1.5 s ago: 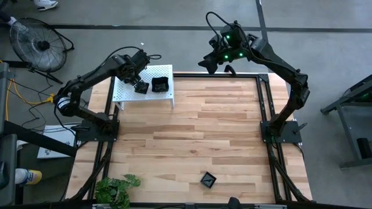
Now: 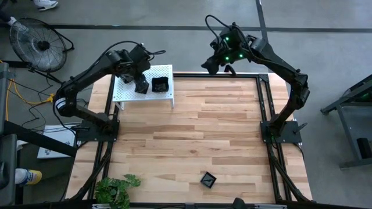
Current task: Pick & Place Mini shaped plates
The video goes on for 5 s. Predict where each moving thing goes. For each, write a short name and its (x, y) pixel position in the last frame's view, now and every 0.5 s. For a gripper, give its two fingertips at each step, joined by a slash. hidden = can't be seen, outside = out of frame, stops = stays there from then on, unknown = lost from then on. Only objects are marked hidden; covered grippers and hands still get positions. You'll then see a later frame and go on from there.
robot's left gripper: (139, 71)/(142, 77) (147, 77)/(149, 83) (162, 102)/(163, 110) (165, 123)/(165, 131) (165, 142)/(162, 149) (160, 144)/(157, 150) (151, 148)/(148, 155) (151, 155)/(147, 162) stops
robot's right gripper: (202, 66)/(207, 61) (210, 75)/(215, 69) (217, 109)/(218, 99) (219, 136)/(221, 125) (210, 163)/(215, 153) (205, 177)/(210, 166) (209, 177)/(213, 167) (212, 178)/(216, 169) (211, 180)/(214, 170) (210, 179)/(213, 170) (208, 180)/(212, 172)

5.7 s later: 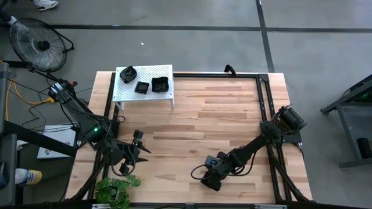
black square mini plate: (208, 179) (209, 179) (199, 163) (183, 124) (180, 106) (178, 106) (177, 105) (178, 103) (178, 101) (178, 101) (178, 98)
robot's left gripper: (150, 153)/(148, 160) (150, 153)/(148, 160) (154, 140)/(154, 147) (157, 122)/(160, 129) (167, 110)/(171, 116) (173, 104)/(176, 110) (172, 102)/(176, 107) (173, 103)/(175, 106) (173, 103)/(175, 105) stops
robot's right gripper: (210, 177)/(211, 175) (210, 176)/(210, 176) (202, 161)/(202, 161) (189, 121)/(189, 121) (187, 104)/(187, 104) (183, 103)/(183, 103) (183, 102)/(183, 102) (184, 100)/(184, 100) (184, 99)/(184, 99) (184, 99)/(184, 99) (184, 96)/(184, 96)

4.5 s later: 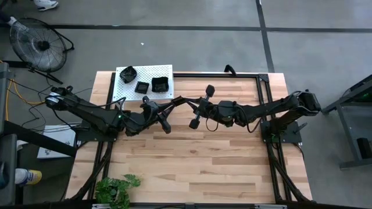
black square mini plate: (178, 101) (178, 98) (178, 97) (178, 94) (178, 93) (178, 93) (177, 94) (177, 94) (172, 90) (166, 84) (157, 79)
robot's left gripper: (173, 103)/(175, 105) (172, 101)/(174, 103) (171, 98)/(173, 99) (173, 96)/(175, 98) (172, 95)/(174, 96) (173, 96)/(173, 96) (173, 96)/(174, 97) (173, 96)/(173, 96) (172, 95)/(172, 95) (168, 90)/(168, 90) (154, 80)/(154, 80)
robot's right gripper: (184, 99)/(184, 99) (184, 96)/(184, 96) (183, 94)/(183, 94) (184, 91)/(184, 91) (183, 91)/(183, 91) (183, 91)/(183, 91) (183, 92)/(183, 92) (182, 93)/(182, 93) (181, 97)/(183, 92) (190, 92)/(195, 84) (199, 105)/(202, 97)

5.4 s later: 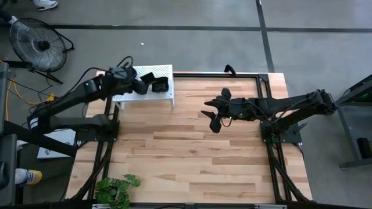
black square mini plate: (148, 78) (142, 75) (139, 79) (140, 84) (138, 84) (137, 85) (138, 84) (140, 84) stops
robot's left gripper: (145, 81)/(145, 81) (138, 78)/(138, 78) (134, 80)/(134, 80) (135, 83)/(135, 83) (134, 82)/(134, 82) (132, 85)/(132, 85) (133, 83)/(133, 83) stops

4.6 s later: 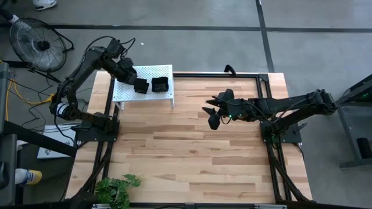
robot's left gripper: (135, 84)/(135, 84) (136, 85)/(136, 85) (135, 85)/(136, 85) (134, 80)/(136, 81) (130, 80)/(132, 82) (136, 94)/(137, 97) (147, 99)/(148, 101) (148, 101)/(149, 103) stops
robot's right gripper: (202, 107)/(206, 102) (202, 107)/(206, 102) (202, 108)/(206, 102) (203, 108)/(207, 102) (224, 113)/(227, 108) (222, 113)/(224, 109) (219, 105)/(221, 102) (219, 107)/(221, 103) (223, 107)/(223, 103) (227, 111)/(227, 108) (232, 112)/(231, 109)

